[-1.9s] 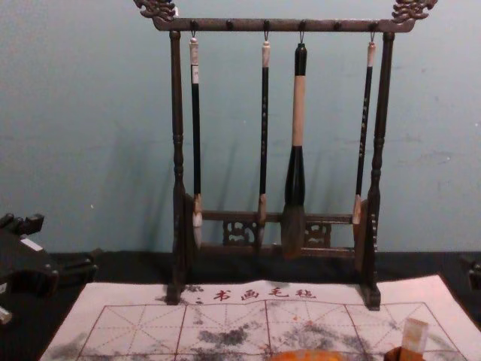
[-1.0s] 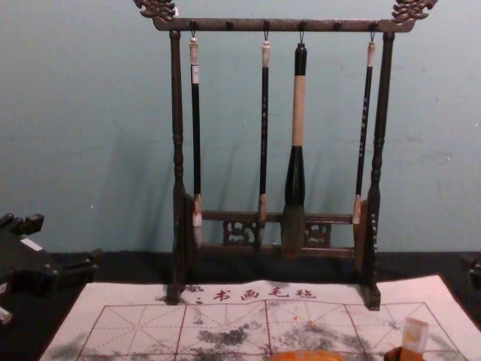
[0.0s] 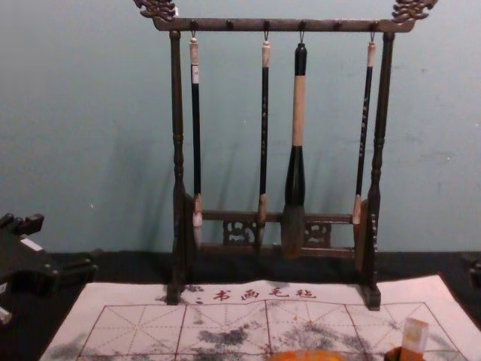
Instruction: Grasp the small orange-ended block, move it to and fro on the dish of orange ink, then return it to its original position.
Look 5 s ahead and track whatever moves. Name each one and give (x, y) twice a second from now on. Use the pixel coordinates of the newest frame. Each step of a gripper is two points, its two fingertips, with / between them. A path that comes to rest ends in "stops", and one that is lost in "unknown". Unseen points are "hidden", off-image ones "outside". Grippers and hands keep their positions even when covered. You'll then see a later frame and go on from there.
robot's right gripper: (468, 259)/outside (460, 241)/outside (424, 286)/(469, 273) (396, 326)/(439, 317) (390, 329)/(432, 322) (384, 330)/(427, 323) (380, 327)/(423, 320) (381, 327)/(423, 320) (389, 325)/(413, 322) (403, 324)/(408, 324) (404, 324)/(408, 323)

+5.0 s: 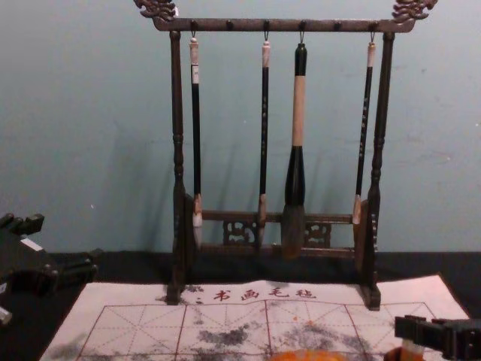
small orange-ended block: (412, 351) (412, 336) (378, 322) (344, 307) (319, 327) (305, 350) (306, 351) (316, 345) (325, 340) (339, 344) (323, 354)
robot's right gripper: (404, 324)/(408, 323) (404, 307)/(408, 306) (400, 243)/(405, 242) (341, 245)/(346, 242) (305, 300)/(310, 296) (287, 329)/(291, 324) (280, 328)/(285, 323) (288, 315)/(293, 311) (310, 311)/(314, 306) (328, 314)/(332, 309) (305, 329)/(310, 323)

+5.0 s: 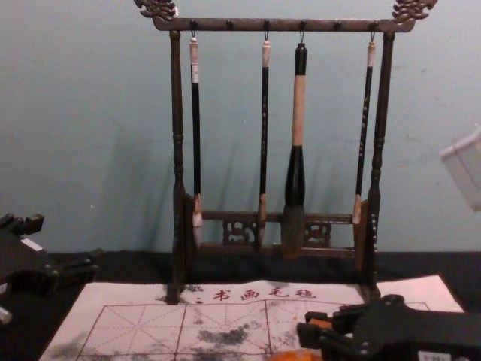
small orange-ended block: (323, 354) (304, 353) (303, 350) (312, 344) (329, 343) (334, 348) (313, 353) (301, 353) (311, 345) (324, 342) (340, 344)
robot's right gripper: (305, 329)/(310, 323) (286, 328)/(291, 323) (283, 327)/(287, 322) (297, 317)/(301, 312) (316, 315)/(320, 310) (321, 320)/(325, 315) (293, 329)/(297, 323) (280, 330)/(284, 324) (288, 319)/(292, 314) (314, 311)/(318, 306) (325, 316)/(329, 311)

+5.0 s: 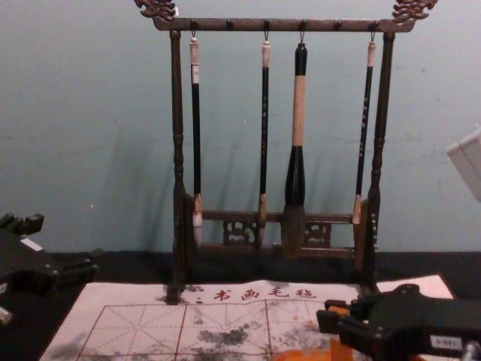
small orange-ended block: (340, 344) (315, 350) (309, 347) (308, 341) (332, 325) (356, 308) (388, 298) (414, 313) (414, 334) (411, 348) (411, 350)
robot's right gripper: (325, 316)/(329, 311) (299, 323)/(303, 318) (284, 325)/(288, 320) (292, 313)/(297, 308) (317, 308)/(321, 303) (324, 301)/(329, 297) (380, 261)/(384, 258) (402, 279)/(407, 275) (402, 304)/(406, 300) (398, 322)/(402, 318) (398, 322)/(402, 318)

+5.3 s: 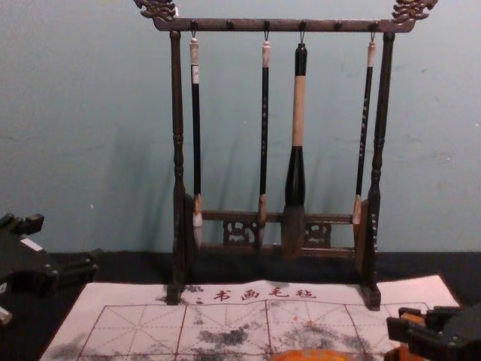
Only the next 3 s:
small orange-ended block: (411, 350) (422, 358) stops
robot's right gripper: (395, 323)/(402, 317) (382, 330)/(408, 309) (375, 337)/(417, 304) (389, 267)/(439, 238) (459, 281)/outside (468, 317)/outside (467, 316)/outside

